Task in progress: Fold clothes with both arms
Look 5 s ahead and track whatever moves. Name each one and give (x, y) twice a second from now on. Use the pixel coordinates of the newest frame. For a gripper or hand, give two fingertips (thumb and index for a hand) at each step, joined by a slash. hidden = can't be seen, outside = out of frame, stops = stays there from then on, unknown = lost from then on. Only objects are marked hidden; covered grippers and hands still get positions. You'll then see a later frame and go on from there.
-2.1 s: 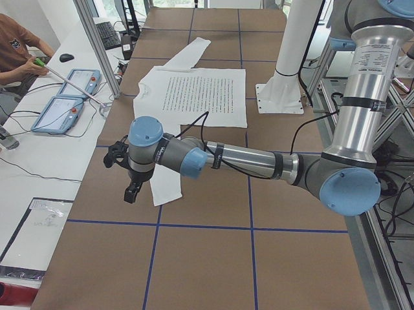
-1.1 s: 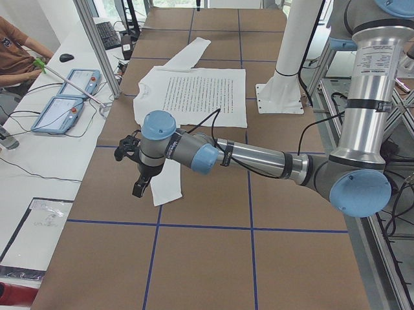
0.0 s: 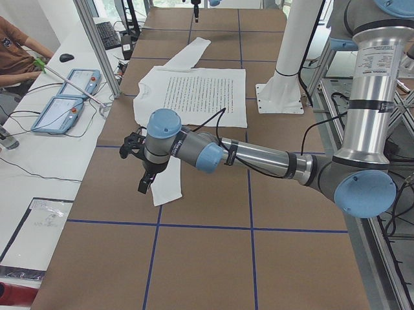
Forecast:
robot's right gripper: (196, 24)/(196, 19) (193, 34)/(195, 30) (196, 38)/(197, 34) (197, 39)/(198, 36) (197, 38)/(197, 38) (194, 35)/(194, 35) (188, 40)/(188, 40) (177, 59)/(178, 59) (169, 76)/(169, 76) (171, 92)/(171, 92) (171, 100)/(171, 100)

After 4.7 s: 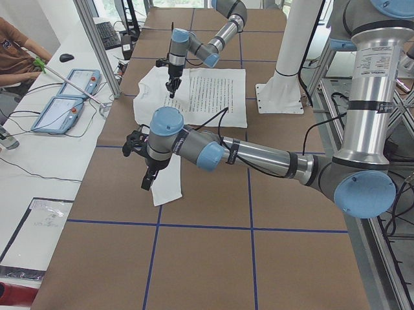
robot's left gripper: (147, 187)/(157, 167) (148, 186)/(158, 167) (149, 185)/(159, 166) (150, 191)/(160, 172) (152, 198)/(158, 181) (156, 203)/(161, 188) (157, 204)/(160, 192) (157, 205)/(161, 193) (157, 206)/(160, 196) stops
robot's right gripper: (171, 97)/(171, 97) (170, 100)/(170, 100) (169, 102)/(170, 102) (165, 101)/(174, 99) (170, 83)/(180, 81) (176, 67)/(184, 65) stops

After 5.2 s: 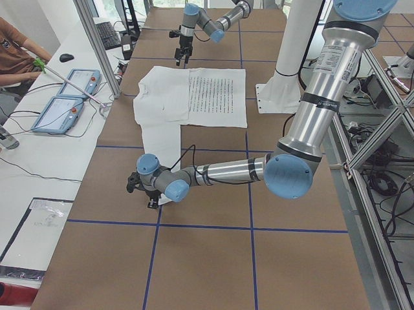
robot's left gripper: (156, 206)/(159, 198) (157, 205)/(159, 198) (158, 201)/(158, 201) (157, 200)/(157, 200) (156, 201)/(158, 198) (156, 205)/(159, 197) (155, 204)/(158, 197) (156, 199)/(156, 199) (155, 196)/(155, 196) (146, 198)/(151, 192) (150, 199)/(156, 193)

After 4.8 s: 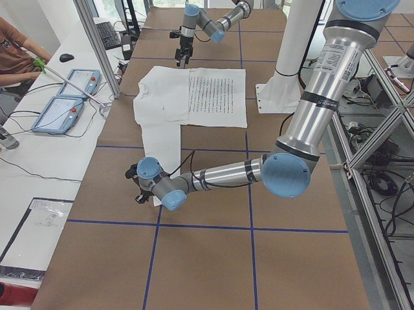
white long-sleeve printed shirt: (184, 108) (184, 108) (184, 108) (184, 108) (184, 108) (184, 108) (184, 108) (184, 107) (185, 105) (187, 103) (189, 100)
robot's left gripper: (146, 199)/(152, 194) (151, 200)/(157, 194) (142, 207)/(149, 199) (149, 206)/(153, 196) (154, 207)/(157, 197) (158, 206)/(160, 197) (159, 202)/(159, 200) (159, 191)/(159, 191) (161, 152)/(161, 151) (176, 108)/(176, 108) (187, 77)/(187, 77)
robot's right gripper: (178, 66)/(186, 64) (178, 66)/(186, 64) (178, 66)/(186, 64) (178, 67)/(186, 64) (178, 66)/(186, 63) (179, 64)/(187, 62) (179, 64)/(187, 62) (178, 63)/(186, 61) (177, 52)/(184, 49) (182, 38)/(187, 35) (186, 33)/(190, 30)

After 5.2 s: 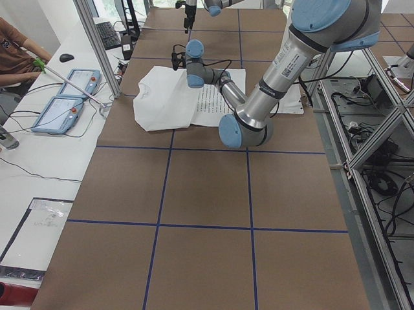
robot's left gripper: (189, 67)/(189, 67) (195, 63)/(195, 62) (197, 63)/(196, 63) (194, 62)/(194, 59) (194, 63)/(193, 54) (191, 70)/(191, 61) (195, 79)/(196, 69) (195, 83)/(197, 73) stops
robot's right gripper: (186, 33)/(191, 30) (187, 33)/(192, 30) (188, 34)/(192, 30) (188, 34)/(192, 30) (189, 34)/(194, 30) (193, 43)/(200, 40) (214, 54)/(222, 52) (234, 66)/(241, 63) (239, 70)/(246, 67) (241, 71)/(247, 69) (244, 70)/(244, 70)

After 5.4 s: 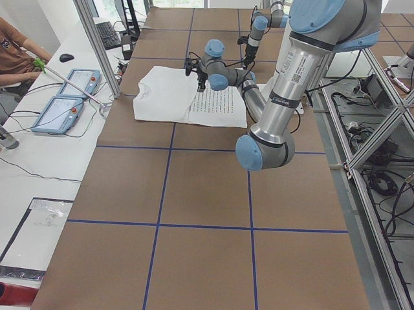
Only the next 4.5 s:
white long-sleeve printed shirt: (191, 96) (191, 96) (191, 96) (191, 96) (192, 96) (192, 95) (192, 95) (192, 95) (188, 96) (182, 96)
human hand on the left: (39, 69)/(43, 73) (39, 69)/(43, 73) (39, 69)/(43, 73) (39, 69)/(43, 73) (39, 69)/(43, 73) (39, 69)/(43, 73) (34, 62)/(39, 66) (23, 47)/(29, 51) outside outside
robot's left gripper: (200, 93)/(200, 83) (224, 112)/(221, 103) (239, 124)/(235, 117) (245, 128)/(242, 122) (246, 127)/(244, 124) (245, 122)/(245, 122) (253, 111)/(253, 111) (253, 105)/(253, 105) (221, 99)/(221, 99) (188, 101)/(188, 101)
robot's right gripper: (244, 69)/(244, 69) (242, 68)/(242, 68) (241, 68)/(241, 68) (241, 68)/(241, 67) (241, 67)/(241, 67) (241, 67)/(241, 67) (246, 66)/(246, 66) (242, 60)/(243, 60) (222, 56)/(222, 56) (195, 51)/(195, 50)

